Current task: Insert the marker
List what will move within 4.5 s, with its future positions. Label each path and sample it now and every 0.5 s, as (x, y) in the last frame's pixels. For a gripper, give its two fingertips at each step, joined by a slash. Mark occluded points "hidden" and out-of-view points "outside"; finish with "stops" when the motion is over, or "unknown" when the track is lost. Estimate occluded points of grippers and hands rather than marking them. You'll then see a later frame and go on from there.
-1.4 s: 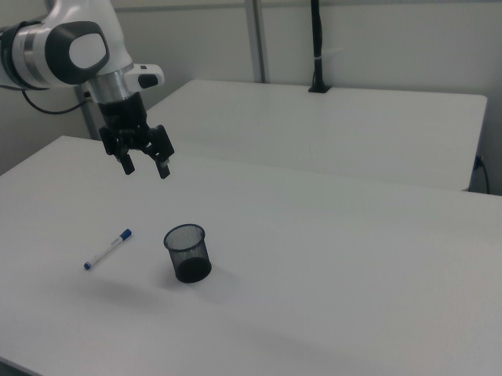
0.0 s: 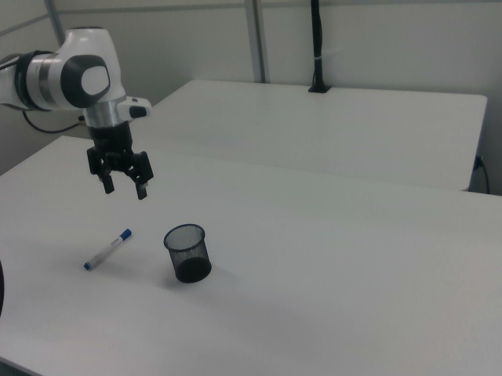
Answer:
blue and white marker: (108, 250) (108, 250) (107, 249) (111, 241) (122, 223) (156, 211) (198, 202) (194, 227) (191, 243) (190, 244)
gripper: (143, 197)/(113, 192) (126, 216)/(100, 210) (127, 238)/(109, 233) (123, 239)/(119, 237) (133, 221)/(129, 220) (173, 171)/(169, 169) (215, 191)/(211, 189) (213, 206)/(209, 204) (215, 206)/(203, 200) (182, 180)/(161, 174)

